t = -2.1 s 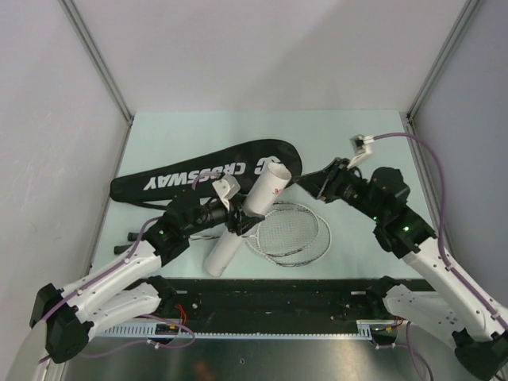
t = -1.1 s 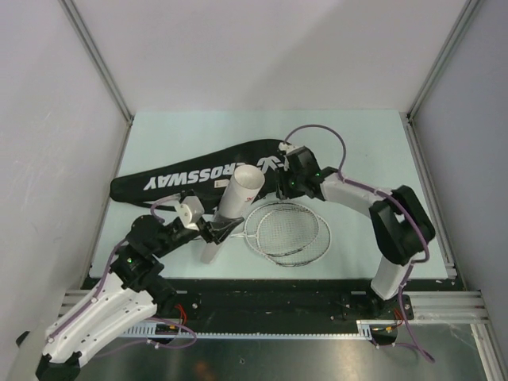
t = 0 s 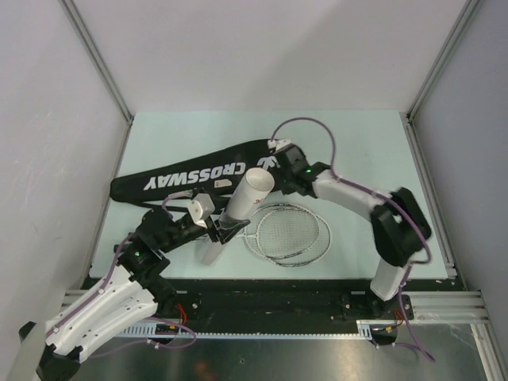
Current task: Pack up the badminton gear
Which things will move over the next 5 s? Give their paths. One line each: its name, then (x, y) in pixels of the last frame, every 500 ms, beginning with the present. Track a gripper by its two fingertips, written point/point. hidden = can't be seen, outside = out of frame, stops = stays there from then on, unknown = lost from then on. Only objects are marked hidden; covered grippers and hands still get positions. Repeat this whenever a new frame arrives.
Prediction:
white shuttlecock tube: (237, 216) (246, 230) (247, 233) (246, 233) (244, 233) (244, 234) stops
translucent tube lid: hidden (309, 190) (295, 205) (287, 211) (284, 213) (282, 215) (282, 220) (278, 221) stops
robot's left gripper: (240, 201)/(249, 218) (256, 220)/(259, 239) (257, 221)/(260, 241) (256, 223)/(259, 243) (256, 223)/(258, 243) (254, 224)/(257, 245) (253, 227)/(255, 248) (253, 226)/(255, 248) (252, 228)/(254, 249) (249, 228)/(251, 249) (248, 224)/(251, 245)
robot's right gripper: (286, 186)/(286, 186) (305, 189)/(305, 189) (292, 217)/(292, 217) (283, 220)/(283, 220) (277, 220)/(277, 220) (273, 221)/(273, 221) (273, 224)/(273, 224) (268, 226)/(268, 226) (263, 228)/(263, 228) (263, 228)/(261, 229) (271, 216)/(269, 217)

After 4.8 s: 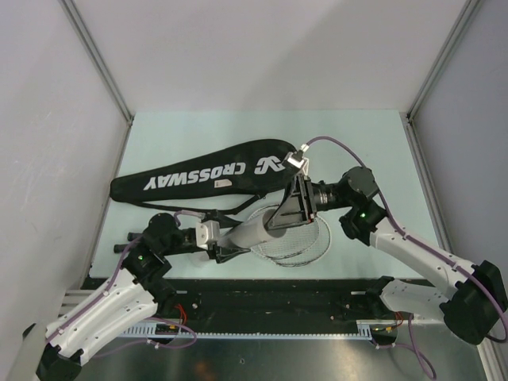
white shuttlecock tube: (240, 237) (241, 233) (244, 212) (244, 204) (241, 198) (281, 176) (371, 144) (372, 144) (377, 149) (379, 149) (387, 149)
translucent tube lid: (275, 222) (275, 217) (264, 169) (242, 127) (223, 118) (272, 104) (386, 92) (373, 96) (371, 106) (374, 106) (378, 106)
robot's left gripper: (248, 227)/(251, 248) (249, 221)/(253, 242) (247, 199)/(255, 216) (246, 179)/(254, 185) (241, 170)/(246, 172) (223, 166)/(238, 168) (199, 176)/(224, 185) (211, 184)/(234, 195) (217, 190)/(240, 199) (214, 186)/(238, 191) (195, 185)/(219, 185)
robot's right gripper: (266, 224)/(264, 226) (274, 208)/(272, 208) (296, 199)/(305, 183) (250, 233)/(263, 214) (235, 219)/(246, 206) (274, 174)/(286, 170) (358, 151)/(373, 156) (365, 149)/(381, 149) (369, 159)/(389, 153) (366, 151)/(390, 147) (286, 144)/(310, 144)

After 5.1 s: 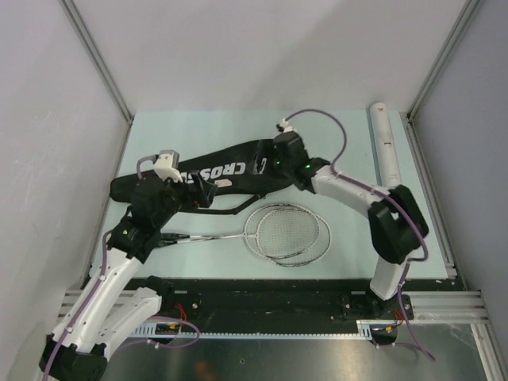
black Crossway racket bag: (213, 171) (213, 171) (213, 171) (213, 171) (212, 172) (212, 173) (216, 176) (218, 178) (218, 181) stops
robot's left gripper: (192, 185)/(216, 185) (204, 192)/(225, 195) (204, 197)/(224, 199) (221, 206)/(235, 211) (236, 206)/(243, 210) (244, 201)/(244, 201) (253, 178)/(253, 178) (259, 168)/(259, 168) (262, 164)/(262, 164) (263, 159)/(263, 159) (256, 153)/(257, 153)
robot's right gripper: (250, 167)/(268, 171) (246, 188)/(258, 194) (245, 198)/(255, 205) (249, 190)/(262, 198) (284, 174)/(297, 182) (275, 180)/(289, 190) (254, 183)/(263, 195) (255, 175)/(263, 181) (247, 166)/(259, 171) (246, 171)/(256, 174) (253, 170)/(253, 170)

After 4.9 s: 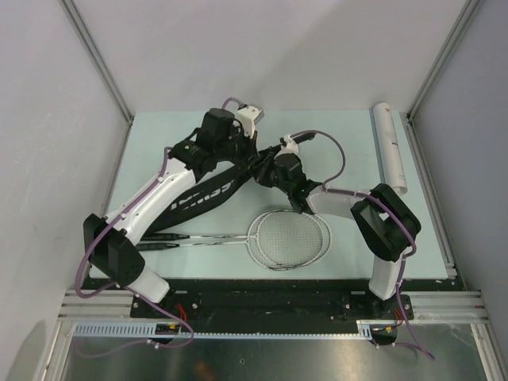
black Crossway racket bag: (220, 183) (228, 186) (228, 197) (228, 197) (226, 192) (222, 179) (213, 172) (203, 167) (199, 167) (196, 163) (194, 160)
robot's left gripper: (259, 156)/(259, 156) (230, 141)/(244, 147) (241, 148)/(258, 157) (248, 165)/(255, 169) (247, 170)/(248, 171) (229, 146)/(229, 146) (215, 143)/(215, 143) (191, 137)/(191, 137) (185, 138)/(185, 138) (182, 135)/(182, 135) (180, 134)/(180, 134)
robot's right gripper: (252, 170)/(252, 170) (262, 162)/(262, 162) (263, 166)/(263, 166) (262, 166)/(262, 166) (262, 166)/(262, 166) (262, 161)/(273, 169) (245, 205)/(257, 210) (239, 234)/(246, 242) (234, 242)/(238, 250) (222, 240)/(226, 247) (218, 241)/(220, 243)

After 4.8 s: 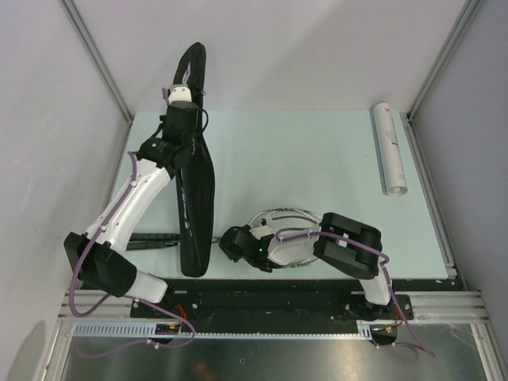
black Crossway racket bag: (194, 160) (192, 160) (189, 160) (193, 166) (199, 178) (203, 181) (206, 179) (211, 175) (222, 180) (228, 186) (226, 187)
white badminton racket: (221, 240) (227, 233) (245, 206) (279, 154) (265, 168) (260, 196) (244, 206) (234, 196) (226, 188) (233, 189) (233, 191)
robot's left gripper: (179, 134)/(179, 134) (179, 134)/(179, 134) (174, 133)/(174, 133) (175, 137)/(175, 137) (184, 152)/(184, 152) (184, 151)/(184, 151) (189, 149)/(189, 149) (202, 147)/(202, 147) (217, 150)/(217, 150) (225, 152)/(225, 152) (225, 154)/(225, 154)
robot's right gripper: (219, 241)/(221, 244) (222, 240)/(222, 240) (243, 209)/(243, 209) (281, 153)/(281, 153) (267, 170)/(267, 170) (255, 196)/(255, 196) (241, 200)/(241, 200) (229, 191)/(229, 191) (221, 169)/(221, 169) (221, 149)/(221, 149) (225, 204)/(236, 202)

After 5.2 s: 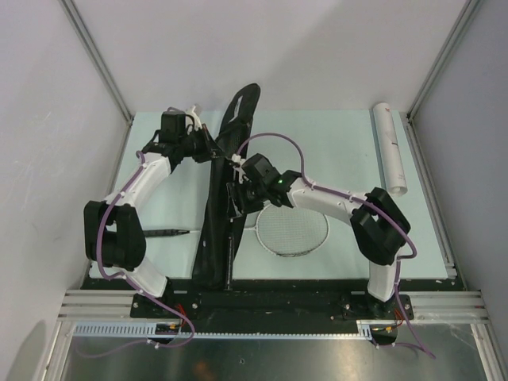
black Crossway racket bag: (225, 188) (222, 184) (220, 185) (221, 185) (221, 183) (224, 179) (229, 175) (229, 186) (229, 197) (216, 189) (198, 176)
white badminton racket: (233, 191) (229, 188) (227, 188) (227, 187) (228, 184) (229, 181) (230, 176) (228, 187) (227, 197) (215, 189) (198, 175)
robot's left gripper: (225, 154)/(225, 154) (227, 154)/(227, 154) (222, 162)/(228, 160) (215, 181)/(230, 179) (213, 187)/(223, 186) (227, 192)/(227, 192) (227, 187)/(227, 187) (221, 191)/(221, 191) (220, 193)/(220, 193) (207, 175)/(207, 175) (190, 161)/(190, 161)
robot's right gripper: (228, 217)/(239, 213) (224, 213)/(228, 212) (223, 206)/(223, 206) (223, 205)/(223, 205) (224, 199)/(224, 199) (228, 199)/(228, 199) (228, 194)/(228, 194) (224, 203)/(225, 203) (230, 190)/(245, 188) (272, 196)/(289, 204) (241, 224)/(249, 234)

